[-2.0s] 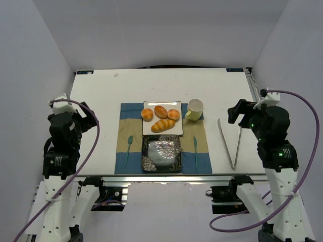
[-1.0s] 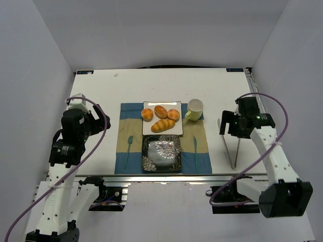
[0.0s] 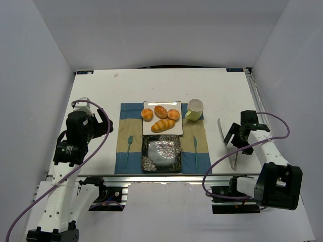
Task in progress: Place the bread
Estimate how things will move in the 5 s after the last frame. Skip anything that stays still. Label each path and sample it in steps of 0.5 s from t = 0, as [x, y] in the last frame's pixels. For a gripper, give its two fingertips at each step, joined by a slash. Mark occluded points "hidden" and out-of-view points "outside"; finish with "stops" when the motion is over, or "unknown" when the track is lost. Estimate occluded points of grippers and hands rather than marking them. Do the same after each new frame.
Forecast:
metal tongs: [231, 143] [231, 143] [229, 143] [227, 142] [226, 141] [225, 140] [225, 140] [225, 140] [225, 140] [228, 132] [227, 115]
robot's right gripper: [227, 144]/[242, 152] [227, 142]/[242, 150] [222, 142]/[236, 150] [218, 143]/[233, 149] [216, 146]/[232, 149] [216, 144]/[232, 146] [216, 143]/[231, 146] [217, 143]/[231, 146] [216, 143]/[231, 146] [221, 139]/[231, 142] [228, 114]/[240, 118]

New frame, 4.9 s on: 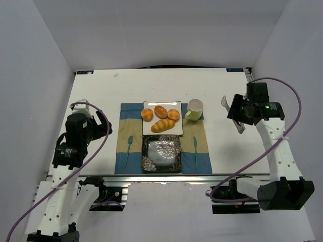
metal tongs: [233, 114] [211, 117] [188, 119] [170, 120] [168, 121] [170, 122] [170, 119] [170, 117] [168, 118] [168, 118] [165, 105]
oval brown bread roll: [160, 112] [160, 112] [160, 112] [160, 112] [160, 112] [160, 112] [160, 112] [160, 112] [160, 112] [160, 112] [157, 98]
robot's right gripper: [228, 116]/[240, 120] [217, 115]/[226, 117] [176, 129]/[185, 128] [167, 125]/[176, 123] [163, 126]/[173, 123] [169, 127]/[179, 124] [167, 123]/[176, 120] [169, 121]/[178, 117] [167, 122]/[176, 118] [168, 123]/[174, 120] [164, 109]/[170, 107]

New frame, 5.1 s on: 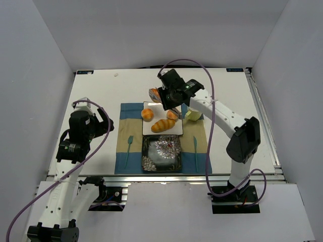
metal tongs: [165, 103] [171, 135] [171, 151] [171, 157] [181, 149] [219, 127] [230, 138] [233, 145] stops
oval brown bread roll: [156, 95] [158, 124] [159, 143] [159, 152] stops
robot's right gripper: [164, 108]/[170, 106] [171, 137]/[177, 133] [174, 162]/[180, 158] [169, 163]/[179, 157] [169, 156]/[180, 151] [214, 127]/[226, 129] [227, 134]/[238, 139] [225, 148]/[236, 154] [223, 145]/[237, 153] [227, 130]/[243, 138] [226, 126]/[243, 133]

